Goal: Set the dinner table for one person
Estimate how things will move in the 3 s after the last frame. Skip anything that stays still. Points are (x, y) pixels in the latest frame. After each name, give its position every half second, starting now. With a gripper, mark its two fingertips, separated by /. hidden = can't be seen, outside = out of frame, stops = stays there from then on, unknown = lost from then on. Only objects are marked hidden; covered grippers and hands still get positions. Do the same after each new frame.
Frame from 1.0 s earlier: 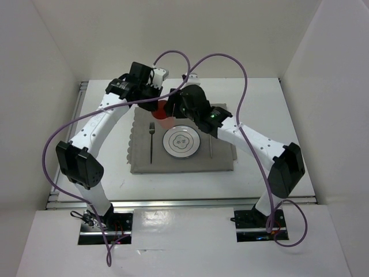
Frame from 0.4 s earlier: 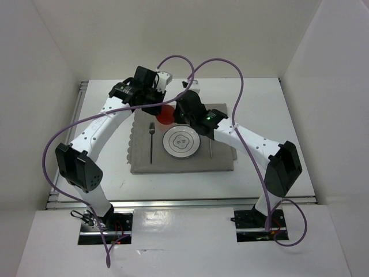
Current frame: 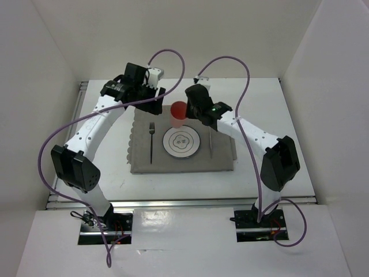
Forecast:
pink plastic cup: (178, 114) (206, 99) (204, 108) stops
robot's left gripper: (147, 106)/(161, 111) (112, 105)/(128, 106) (110, 110)/(125, 110) (110, 110)/(125, 110) (110, 110)/(125, 110) (106, 112)/(121, 112) (84, 151)/(100, 149)
robot's right gripper: (189, 110)/(190, 110) (216, 95)/(216, 95) (213, 104)/(214, 104) (211, 105)/(213, 105) (202, 103)/(219, 105) (220, 79)/(239, 83) (248, 136)/(267, 145)

